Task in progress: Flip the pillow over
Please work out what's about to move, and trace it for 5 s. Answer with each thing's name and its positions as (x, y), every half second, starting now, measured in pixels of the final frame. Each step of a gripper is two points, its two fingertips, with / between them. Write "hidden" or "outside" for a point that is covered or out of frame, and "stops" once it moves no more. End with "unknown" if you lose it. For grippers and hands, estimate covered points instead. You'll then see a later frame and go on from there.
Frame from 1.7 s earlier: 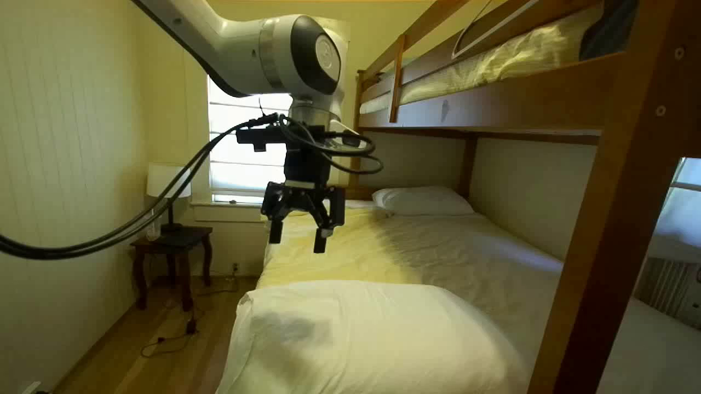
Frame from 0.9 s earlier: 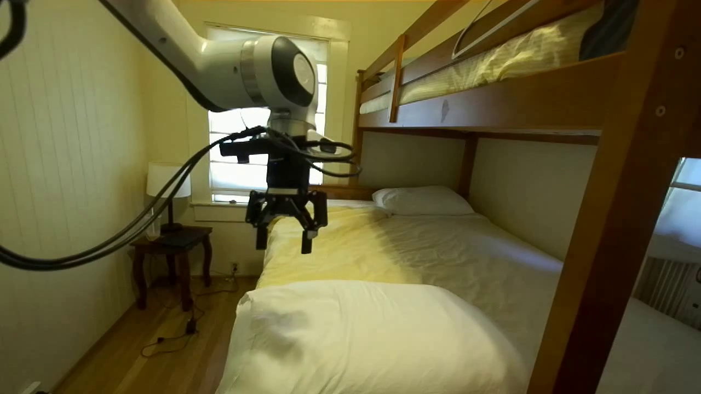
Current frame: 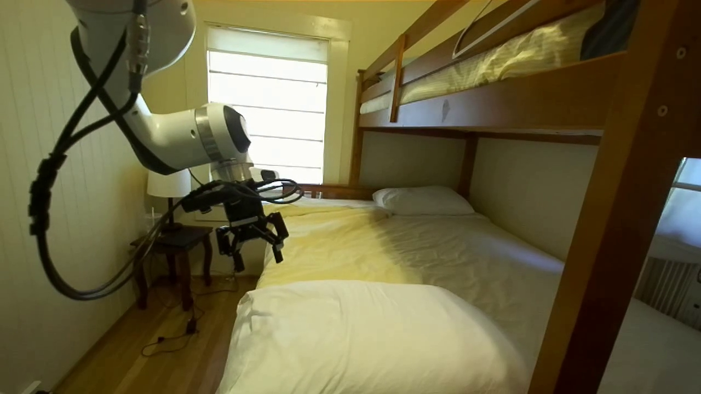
gripper: (280, 262)/(245, 271) (269, 269)/(235, 277) (258, 282)/(226, 289) (258, 282)/(226, 288) (262, 285)/(230, 292) (257, 300)/(227, 309) (257, 314)/(238, 324) (260, 319)/(233, 336) (260, 322)/(233, 341) (263, 331)/(250, 340) (256, 330)/(252, 333)

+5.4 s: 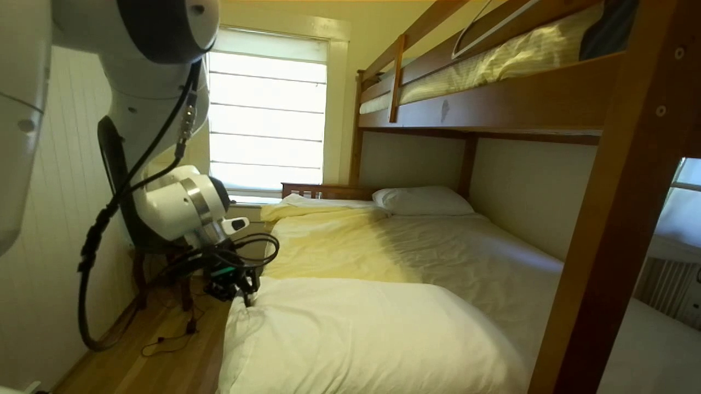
white pillow: (363, 344) (355, 331) (348, 325) (330, 300) (307, 271) (298, 239) (295, 221) (308, 231) (360, 235) (373, 240) (381, 249)
gripper: (250, 308)/(245, 310) (254, 261)/(249, 262) (253, 261)/(248, 262) (252, 205)/(248, 206) (249, 152)/(244, 154) (259, 92)/(254, 94) (280, 63)/(274, 65) (299, 80)/(294, 83) (400, 93)/(393, 96) (401, 103)/(394, 105) (416, 122)/(410, 124)

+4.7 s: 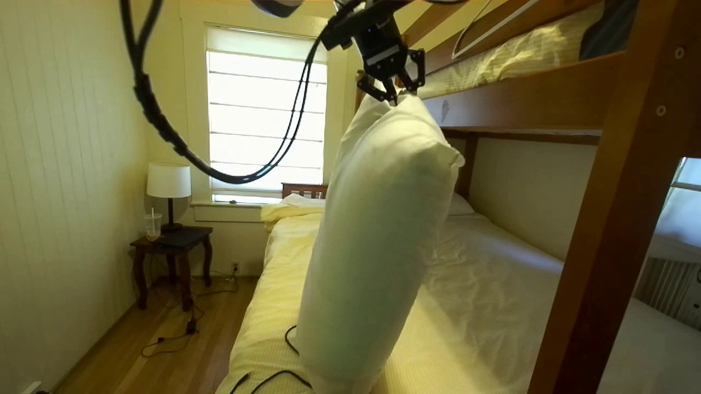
white pillow: (376, 243) (387, 254) (405, 263) (404, 263) (424, 284) (454, 317) (476, 340) stops
gripper: (413, 112)/(407, 114) (424, 136)/(419, 137) (460, 157)/(454, 158) (457, 157)/(452, 158) (461, 144)/(442, 150) (431, 150)/(394, 156) (405, 174)/(369, 176) (390, 199)/(355, 200) (381, 222)/(348, 224) (383, 234)/(350, 237) (381, 278)/(351, 283)

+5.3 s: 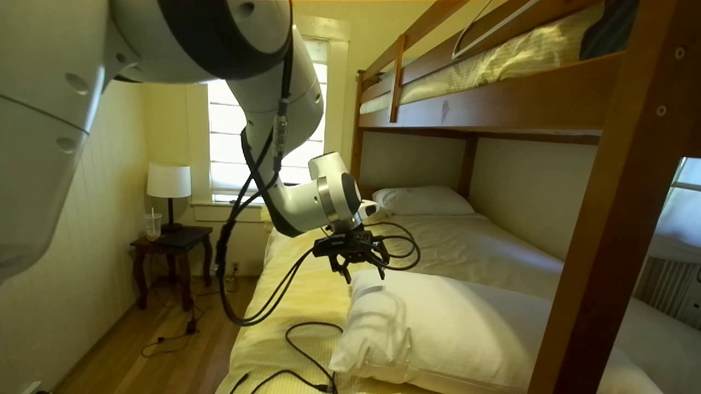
white pillow: (476, 340) (476, 340) (475, 342) (474, 343) (474, 342) (474, 341) (474, 341) (474, 342) (474, 343) (471, 342) (454, 339)
gripper: (382, 277)/(351, 281) (377, 287)/(347, 292) (373, 300)/(349, 308) (368, 309)/(358, 312) (357, 312)/(357, 312) (330, 299)/(327, 300) (352, 281)/(336, 290) (375, 280)/(352, 299) (377, 297)/(362, 309) (369, 305)/(367, 307) (347, 292)/(345, 293)

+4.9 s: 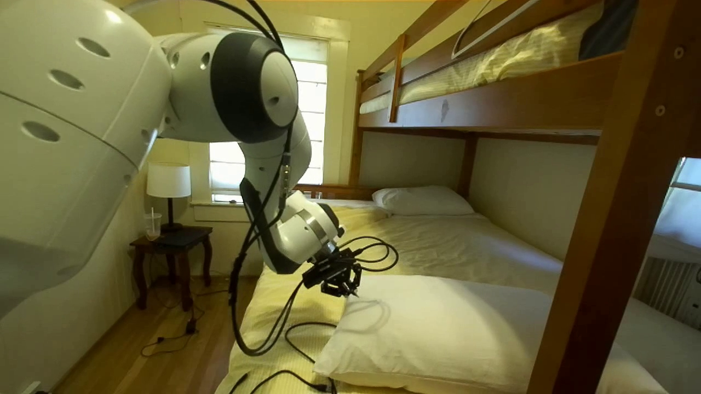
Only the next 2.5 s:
white pillow: (467, 341) (418, 333) (369, 324) (363, 323) (350, 328) (336, 333)
gripper: (357, 299)/(355, 300) (314, 273)/(312, 274) (273, 264)/(271, 264) (267, 261)/(264, 261) (246, 282)/(243, 282) (227, 291)/(221, 290)

